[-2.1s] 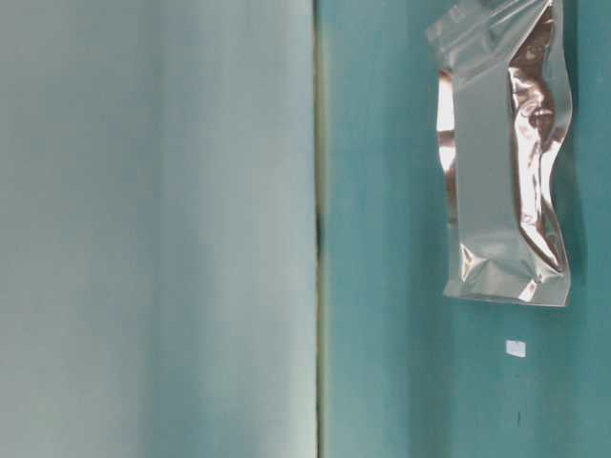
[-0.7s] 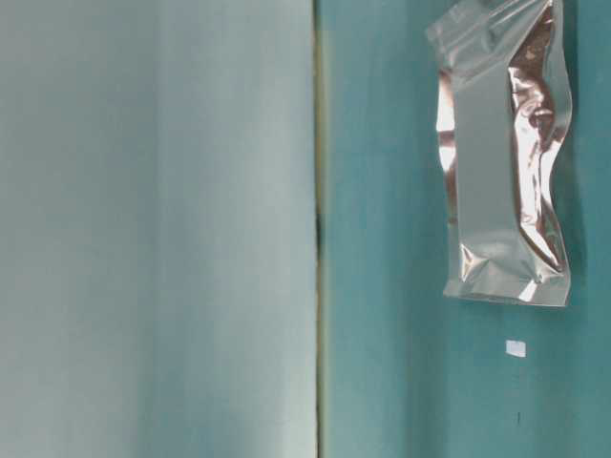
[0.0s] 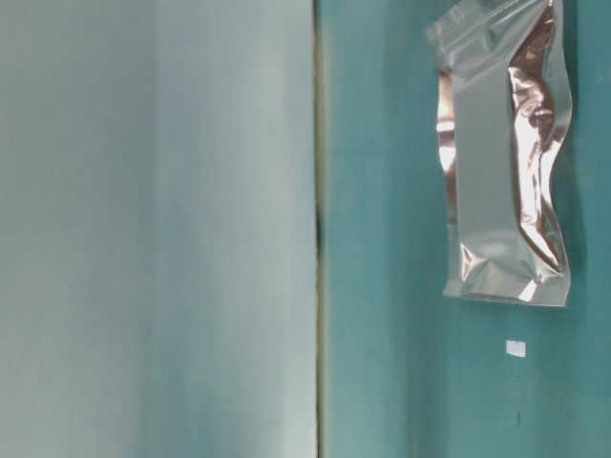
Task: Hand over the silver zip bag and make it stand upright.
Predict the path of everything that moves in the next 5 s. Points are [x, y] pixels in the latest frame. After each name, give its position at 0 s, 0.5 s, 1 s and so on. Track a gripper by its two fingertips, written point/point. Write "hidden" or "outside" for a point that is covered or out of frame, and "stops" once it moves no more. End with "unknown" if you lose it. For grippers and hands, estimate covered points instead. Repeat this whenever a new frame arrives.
silver zip bag: [502, 151] [502, 151] [502, 151] [499, 149] [491, 143] [500, 145] [431, 122] [373, 97] [340, 119] [339, 151] [345, 177]
left gripper: outside [428, 33]/[415, 27] [462, 66]/[447, 57] [477, 60]/[461, 50] [505, 51]/[495, 47] [496, 40]/[491, 37] [359, 56]/[355, 52] [275, 58]/[272, 55] [248, 98]/[245, 96] [253, 137]/[250, 135] [262, 168]/[259, 166]

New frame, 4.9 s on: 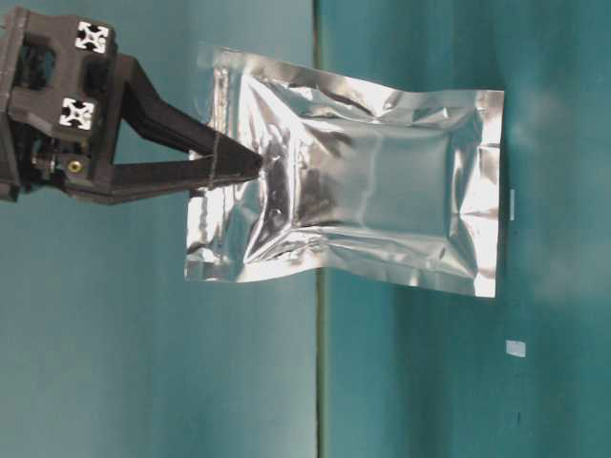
silver zip bag: [344, 176] [350, 183] stops
left gripper: [261, 166]/[258, 164] [265, 176]/[263, 174] [270, 182]/[267, 180] [270, 181]/[267, 180] [269, 181]/[266, 179] [268, 181]/[265, 179] [271, 180]/[268, 178] [276, 178]/[273, 177] stops
right gripper: outside outside outside outside outside [290, 441]/[282, 436] [333, 411]/[316, 400] [402, 322]/[377, 322] [436, 239]/[405, 239] [449, 202]/[420, 204] [448, 194]/[425, 198]

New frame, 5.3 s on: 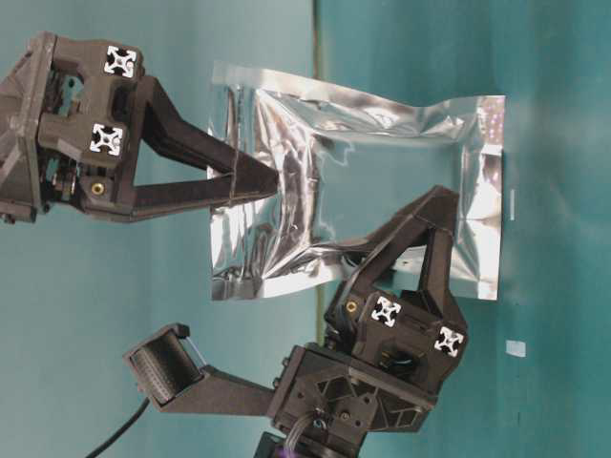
left gripper: [279, 182]/[276, 180] [290, 185]/[271, 184] [305, 177]/[251, 191] [206, 135]/[146, 136] [143, 92]/[100, 86] [118, 54]/[98, 48] [94, 16]/[97, 11] [94, 16]/[98, 12] [98, 17]/[102, 13] [101, 18]/[105, 14] [103, 19]/[107, 15]
right gripper: [448, 190]/[429, 195] [449, 190]/[438, 194] [448, 190]/[440, 194] [448, 192]/[441, 196] [449, 194]/[443, 197] [451, 195]/[444, 198] stops

